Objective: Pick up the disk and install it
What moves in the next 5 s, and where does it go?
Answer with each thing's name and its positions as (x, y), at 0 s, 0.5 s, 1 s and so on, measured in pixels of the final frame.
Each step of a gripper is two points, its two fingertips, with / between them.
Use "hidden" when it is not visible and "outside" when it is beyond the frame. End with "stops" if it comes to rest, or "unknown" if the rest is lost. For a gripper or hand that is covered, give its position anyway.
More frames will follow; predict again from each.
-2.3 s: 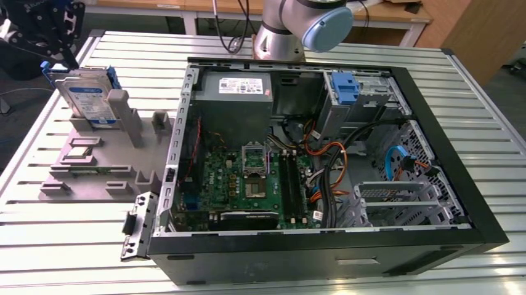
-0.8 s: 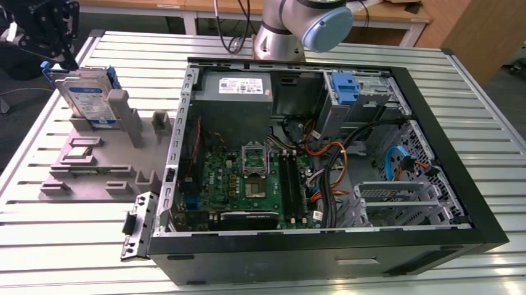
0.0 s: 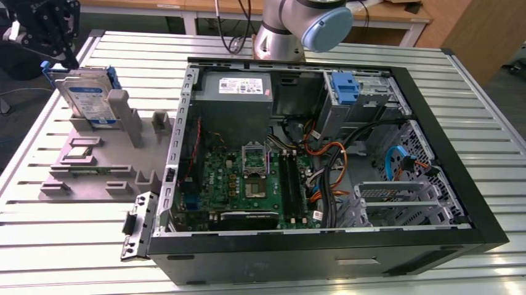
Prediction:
gripper: (72, 67)/(72, 68) (72, 67)/(72, 68) (76, 67)/(75, 68) (78, 68)/(78, 68) (77, 68)/(77, 68) (77, 68)/(77, 68) (77, 68)/(77, 68) (79, 66)/(75, 71) (82, 61)/(71, 75) stops

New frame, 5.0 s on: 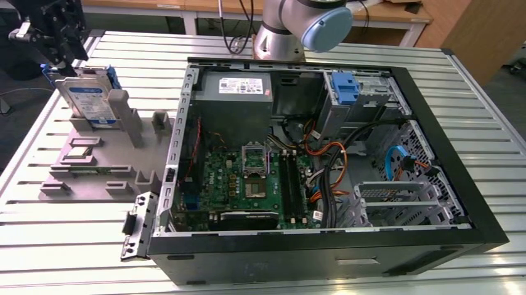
gripper: (82, 60)/(70, 76) (81, 61)/(71, 77) (83, 61)/(74, 77) (84, 62)/(76, 78) (83, 63)/(76, 79) (83, 66)/(76, 82) (83, 67)/(76, 83) (84, 70)/(78, 85) (85, 72)/(79, 88) stops

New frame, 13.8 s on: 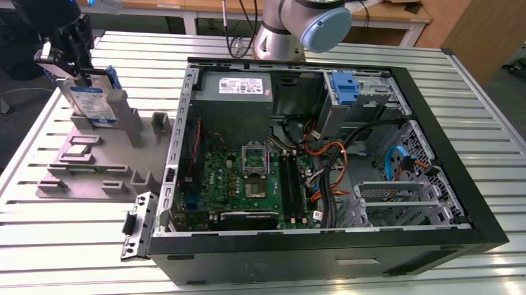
gripper: (91, 77)/(85, 86) (90, 77)/(85, 86) (90, 77)/(85, 86) (90, 77)/(85, 86) (90, 77)/(85, 86) (90, 77)/(85, 86) (88, 72)/(83, 81) (85, 68)/(80, 77) stops

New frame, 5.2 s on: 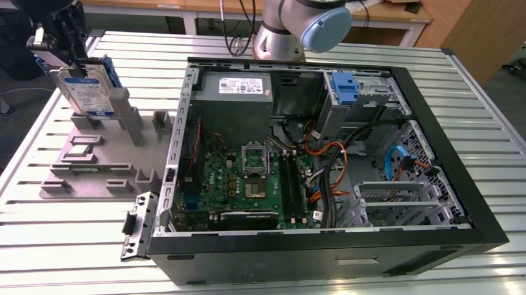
hard disk in blue caddy: (82, 87) (78, 79) (74, 71) (70, 63) (64, 51) (60, 44) (57, 40) (57, 39) (56, 38) stops
gripper: (84, 66)/(79, 75) (80, 58)/(75, 67) (75, 48)/(69, 57) (68, 36)/(62, 45) (62, 25)/(56, 34) (57, 15)/(50, 24) (56, 12)/(49, 21) (55, 12)/(48, 21) (54, 10)/(47, 19) (53, 7)/(46, 16) (52, 6)/(45, 15)

